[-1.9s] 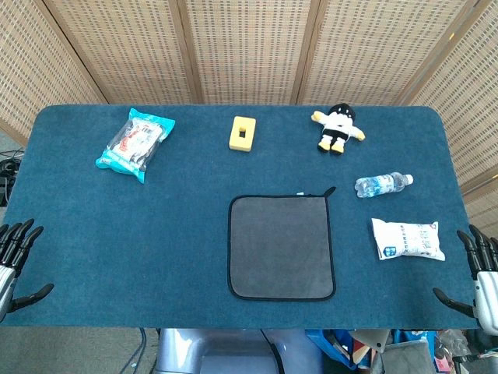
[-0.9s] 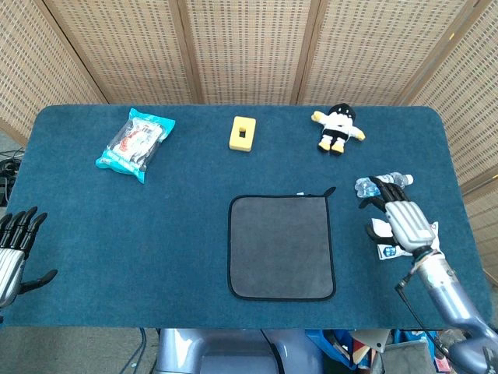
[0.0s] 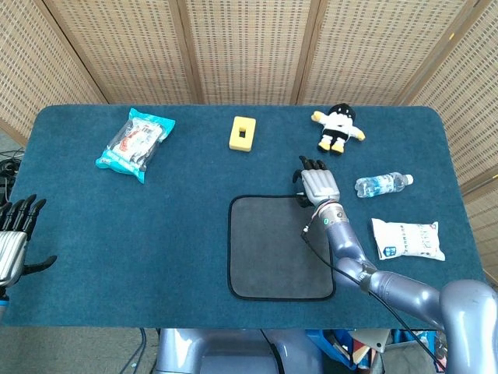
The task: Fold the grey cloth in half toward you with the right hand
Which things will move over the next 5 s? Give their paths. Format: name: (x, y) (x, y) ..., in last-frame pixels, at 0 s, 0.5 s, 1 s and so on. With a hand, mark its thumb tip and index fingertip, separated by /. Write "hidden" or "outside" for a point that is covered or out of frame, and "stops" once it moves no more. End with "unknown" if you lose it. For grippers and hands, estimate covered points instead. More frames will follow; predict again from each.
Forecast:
grey cloth with green underside: (281, 248) (281, 248) (281, 248) (281, 249) (280, 250) (281, 256) (281, 264) (282, 268) stops
right robot hand: (299, 197)/(294, 182) (294, 205)/(288, 191) (290, 205)/(285, 196) (289, 205)/(285, 199) (287, 210)/(283, 203) (292, 227)/(287, 219) (299, 251)/(292, 242) (301, 268)/(293, 258) (305, 282)/(296, 271) (303, 289)/(293, 280) (302, 292)/(293, 285)

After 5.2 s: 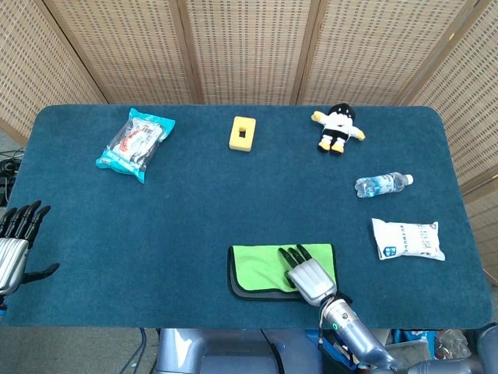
right robot hand: (302, 293)/(293, 286) (296, 293)/(265, 255) (268, 299)/(251, 282) (260, 295)/(244, 278) (255, 295)/(244, 281) (254, 295)/(246, 283) (252, 293)/(247, 286) (251, 298)/(245, 292) (249, 301)/(235, 289) (264, 293)/(234, 254) (314, 265)/(297, 217)

